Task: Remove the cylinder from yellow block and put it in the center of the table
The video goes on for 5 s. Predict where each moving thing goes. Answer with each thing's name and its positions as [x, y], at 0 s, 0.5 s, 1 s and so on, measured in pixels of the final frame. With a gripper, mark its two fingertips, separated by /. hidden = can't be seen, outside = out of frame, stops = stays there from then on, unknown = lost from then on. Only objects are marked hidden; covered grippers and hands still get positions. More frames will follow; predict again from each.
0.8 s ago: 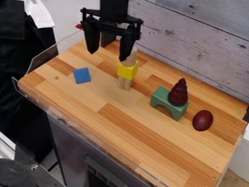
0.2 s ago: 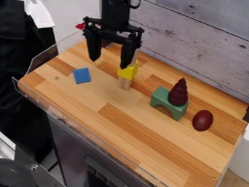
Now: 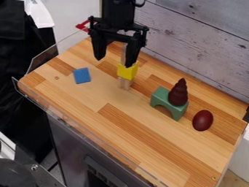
wooden cylinder: [128, 56] [128, 56] [128, 55] [125, 54] [119, 49] [115, 86] [127, 110] [134, 118] [134, 116] [137, 118] [137, 118]
black robot gripper: [98, 60]/[128, 68] [108, 59]/[133, 65] [114, 58]/[135, 63] [113, 59]/[133, 63] [106, 54]/[128, 60] [102, 89]/[124, 95] [114, 114]/[135, 121] [122, 122]/[142, 129] [122, 120]/[142, 128] [119, 116]/[144, 126] [116, 105]/[147, 117]

